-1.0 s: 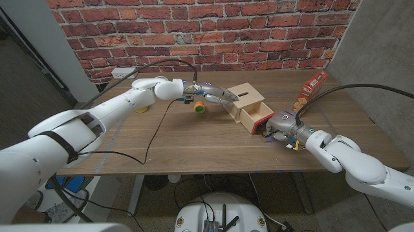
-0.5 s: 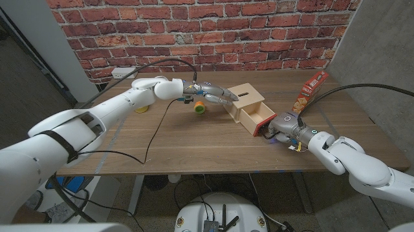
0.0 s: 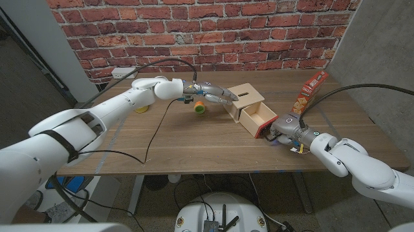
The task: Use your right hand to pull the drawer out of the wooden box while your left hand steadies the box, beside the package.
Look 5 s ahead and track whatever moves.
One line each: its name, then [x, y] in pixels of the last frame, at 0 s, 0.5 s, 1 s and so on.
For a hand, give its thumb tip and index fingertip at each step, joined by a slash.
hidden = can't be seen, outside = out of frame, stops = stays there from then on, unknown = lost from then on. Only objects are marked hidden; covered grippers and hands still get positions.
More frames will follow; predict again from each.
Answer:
right robot hand: [272, 140]/[266, 132] [273, 141]/[267, 133] [274, 142]/[268, 134] [276, 144]/[269, 135] [277, 145]/[270, 135] [278, 146]/[271, 136] [278, 146]/[271, 136] [278, 147]/[271, 136] stops

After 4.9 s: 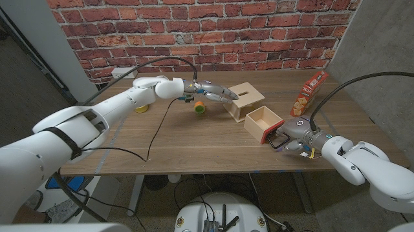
left robot hand: [232, 102]/[239, 98] [231, 99]/[239, 96] [229, 96]/[238, 92] [228, 92]/[236, 88] [224, 90]/[232, 85] [220, 87]/[228, 82] [216, 84]/[224, 77] [208, 79]/[215, 73] [199, 76]/[206, 70] [188, 75]/[193, 68] [179, 75]/[181, 66]
right robot hand: [279, 150]/[272, 135] [276, 150]/[273, 133] [278, 144]/[275, 130] [280, 138]/[278, 125] [280, 132]/[280, 119] [279, 126]/[279, 112] [275, 119]/[276, 104] [272, 111]/[273, 97] [270, 103]/[274, 90] [269, 97]/[274, 84] [268, 90]/[274, 81]

